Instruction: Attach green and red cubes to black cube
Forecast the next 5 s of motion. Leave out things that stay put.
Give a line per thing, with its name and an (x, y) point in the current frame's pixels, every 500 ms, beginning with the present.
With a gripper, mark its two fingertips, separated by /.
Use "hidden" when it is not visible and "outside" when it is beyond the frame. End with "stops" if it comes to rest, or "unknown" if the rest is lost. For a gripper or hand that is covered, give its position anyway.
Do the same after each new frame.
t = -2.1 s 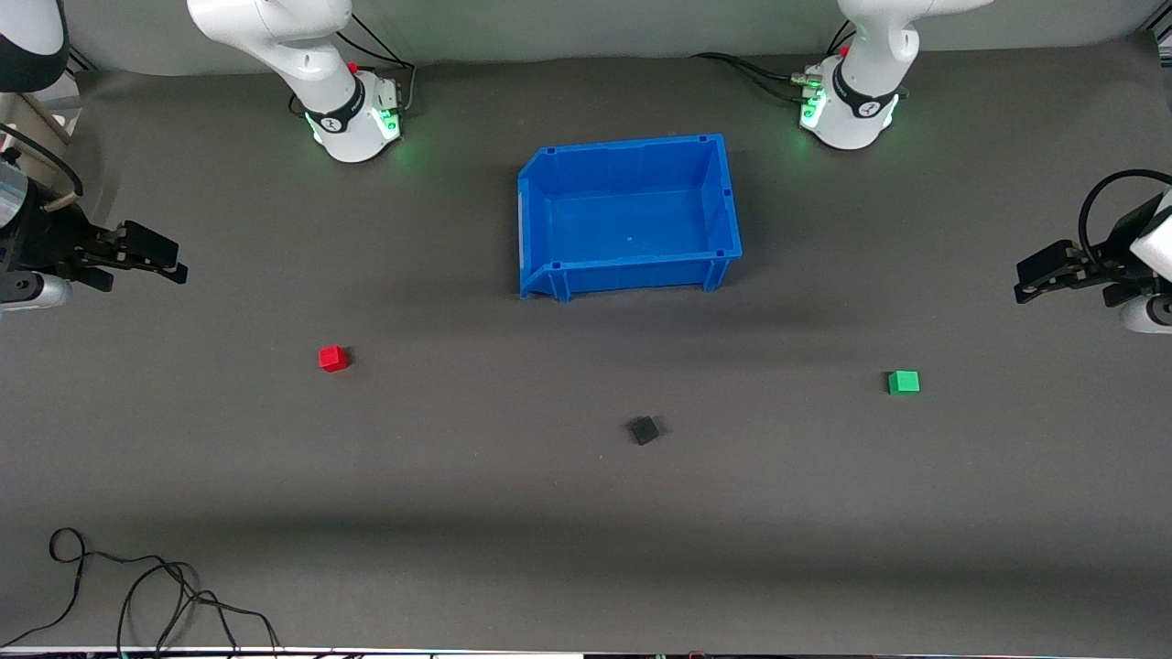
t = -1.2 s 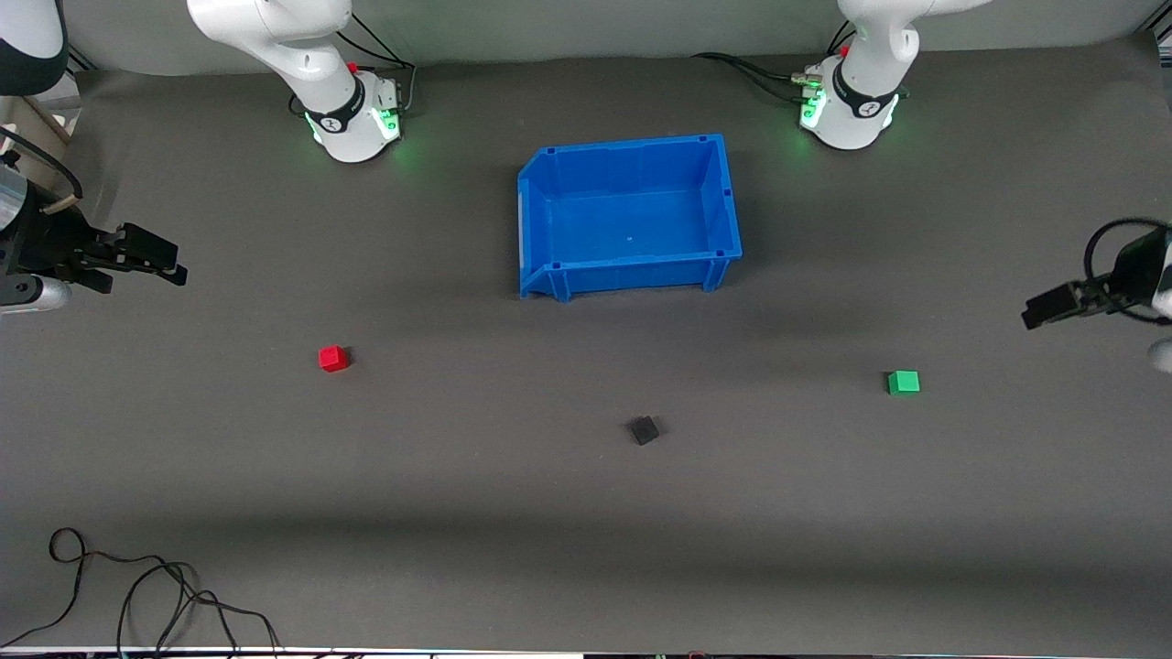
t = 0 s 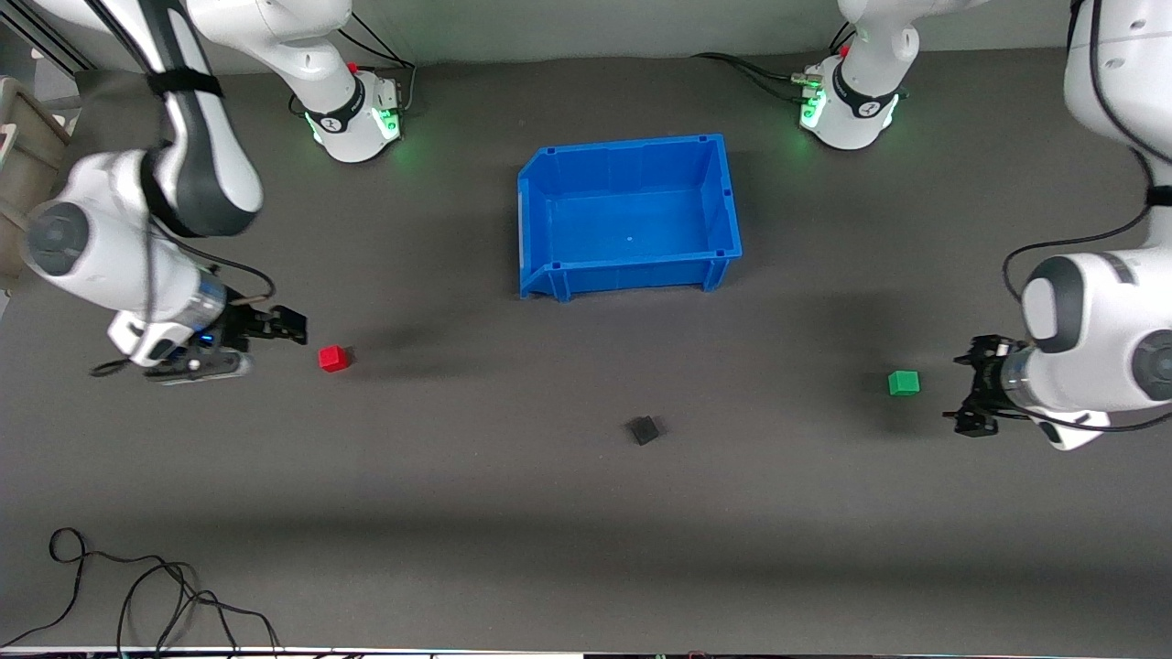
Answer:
red cube: (333, 359) (333, 359) (333, 359) (333, 359) (333, 359) (333, 359) (335, 356) (330, 350) (318, 345) (377, 355) (457, 369)
green cube: (903, 383) (903, 383) (903, 383) (899, 387) (887, 402) (874, 417) (855, 427) (831, 432) (769, 441) (726, 430) (689, 413)
robot's left gripper: (951, 412)/(961, 361) (927, 403)/(929, 356) (913, 399)/(911, 360) (911, 394)/(909, 373) (915, 408)/(912, 387) (885, 427)/(882, 405) (865, 438)/(862, 415) (839, 441)/(835, 419) (778, 453)/(773, 431) (751, 445)/(742, 424) (696, 414)/(686, 396)
robot's right gripper: (248, 346)/(301, 340) (297, 367)/(346, 359) (317, 378)/(362, 367) (310, 377)/(354, 366) (316, 375)/(352, 366) (324, 374)/(347, 369) (327, 371)/(346, 368) (325, 364)/(343, 365) (306, 353)/(323, 362) (361, 347)/(372, 366) (454, 358)/(460, 381)

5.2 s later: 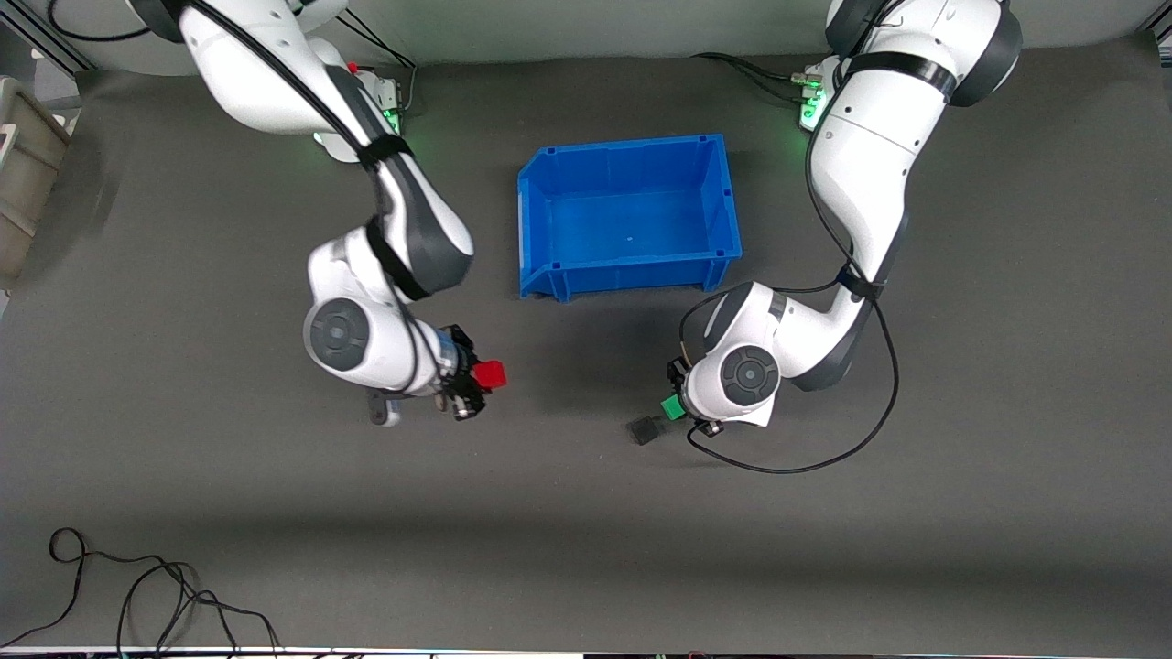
red cube: (489, 375) (511, 385) (529, 394) (550, 396) (561, 397) (557, 406) (564, 419) (569, 422) stops
green cube: (674, 406) (666, 411) (660, 416) (645, 412) (625, 403) (621, 404) (618, 401) (617, 405) (617, 411) (616, 417) (619, 421)
black cube: (643, 430) (643, 430) (643, 430) (627, 421) (605, 409) (600, 408) (596, 405) (596, 408) (597, 413) (596, 419) (597, 423)
robot's left gripper: (689, 410)/(678, 392) (677, 413)/(666, 396) (676, 420)/(664, 403) (665, 421)/(656, 403) (638, 415)/(635, 395) (633, 419)/(632, 399) (628, 416)/(627, 396) (628, 418)/(627, 397) (629, 422)/(628, 401) (628, 427)/(626, 407) (631, 432)/(628, 412)
robot's right gripper: (480, 369)/(485, 391) (506, 377)/(510, 399) (519, 387)/(521, 409) (541, 392)/(541, 414) (556, 387)/(555, 409) (547, 399)/(545, 419) (557, 414)/(554, 434) (566, 416)/(564, 437) stops

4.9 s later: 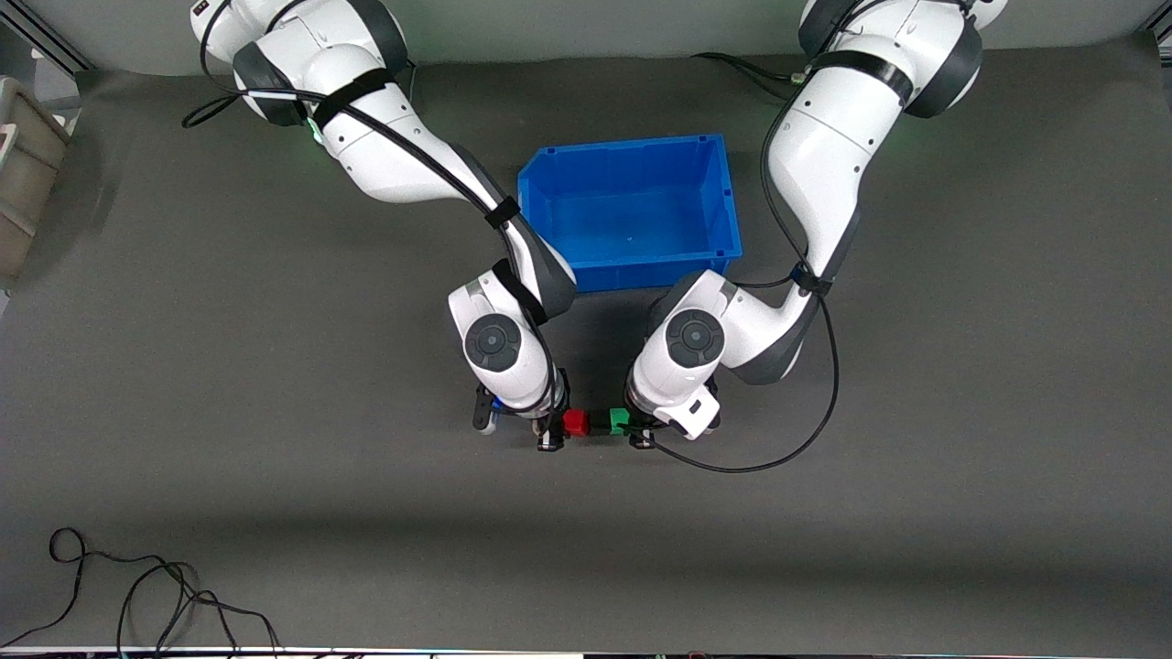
robot's left gripper: (630, 432)/(628, 411) (630, 432)/(628, 412) (629, 440)/(625, 403) (666, 466)/(665, 415) (781, 424)/(813, 375) (919, 353)/(974, 321) (971, 315)/(1041, 298) (979, 309)/(1051, 296) (987, 298)/(1060, 288) (1008, 301)/(1086, 295) (1022, 311)/(1100, 304)
robot's right gripper: (567, 415)/(564, 436) (567, 415)/(564, 436) (569, 407)/(564, 444) (559, 401)/(553, 453) (451, 328)/(467, 389) (237, 248)/(289, 290) (151, 266)/(220, 280) (168, 297)/(235, 302) (164, 296)/(230, 299) (133, 304)/(198, 305) (131, 305)/(196, 305)

